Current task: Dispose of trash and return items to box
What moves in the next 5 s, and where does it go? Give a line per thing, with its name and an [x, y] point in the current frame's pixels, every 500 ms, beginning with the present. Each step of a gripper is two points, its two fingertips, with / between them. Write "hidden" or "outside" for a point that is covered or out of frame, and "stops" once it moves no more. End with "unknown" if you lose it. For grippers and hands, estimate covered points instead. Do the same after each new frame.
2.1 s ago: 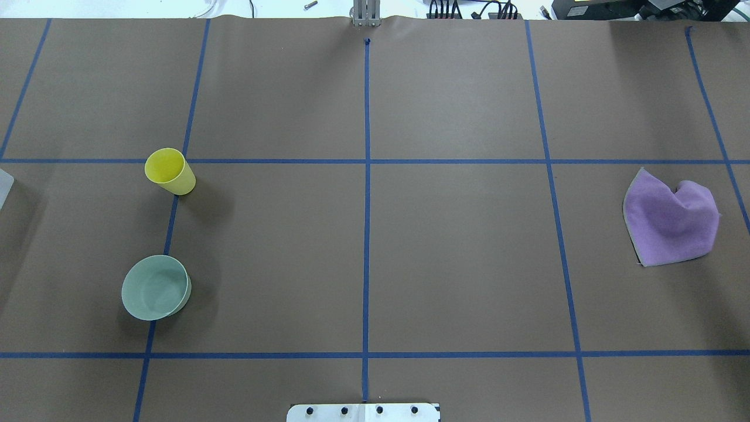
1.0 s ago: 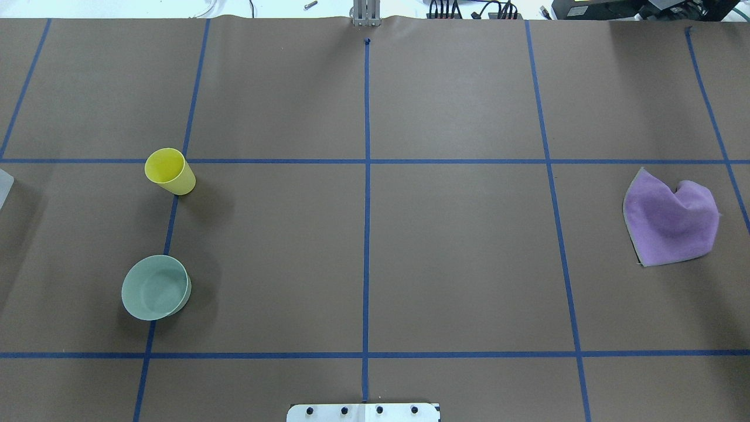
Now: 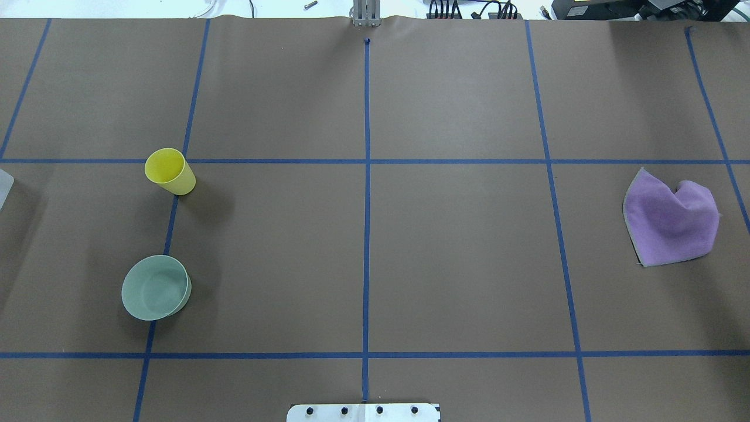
pale green bowl: [156, 287] [156, 287] [156, 287] [156, 287] [156, 287] [148, 276] [138, 261] [32, 230] hidden hidden hidden
robot's left gripper: outside [21, 204]/[67, 213] [73, 257]/[119, 264] [106, 271]/[150, 278] [118, 277]/[156, 282] [134, 280]/[152, 282] [129, 268]/[131, 268] [7, 226]/[8, 226] outside outside outside
robot's right gripper: outside outside outside outside outside outside outside outside outside [749, 222]/outside [710, 220]/outside

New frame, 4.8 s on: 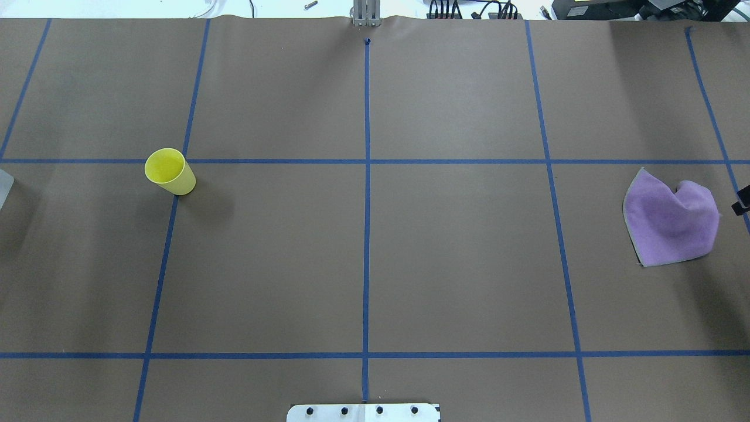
robot's left gripper: outside outside outside outside outside outside [16, 140]/[62, 137] [63, 143]/[109, 139] [96, 154]/[141, 151] [128, 164]/[168, 160] [143, 170]/[164, 168]
robot's right gripper: [727, 222]/outside [676, 210]/[715, 207] [660, 205]/[699, 202] [647, 213]/[686, 209] [654, 215]/[675, 213] [691, 194]/[692, 194] outside outside outside outside outside

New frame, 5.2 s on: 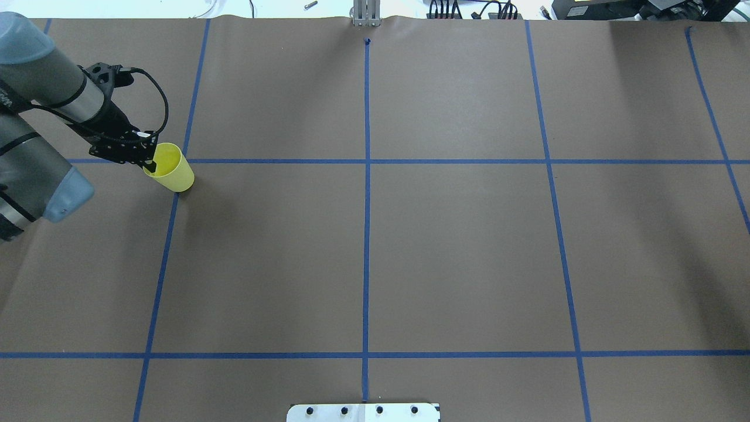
yellow cup: [169, 168] [79, 139] hidden hidden hidden hidden hidden hidden hidden hidden hidden
robot's left gripper: [150, 167]/[151, 166] [52, 124]/[54, 124] outside outside outside outside outside outside outside outside outside
robot's right gripper: outside outside [713, 188]/outside [692, 194]/[742, 193] [687, 195]/[737, 193] [686, 195]/[736, 193] [685, 195]/[735, 194] [685, 196]/[734, 195] [686, 195]/[736, 194] [716, 187]/outside outside

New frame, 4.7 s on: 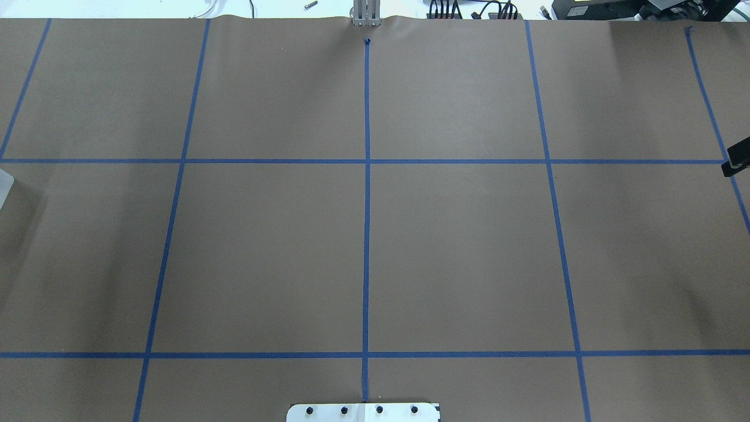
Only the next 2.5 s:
robot's right gripper: [733, 191]/outside outside outside outside outside outside

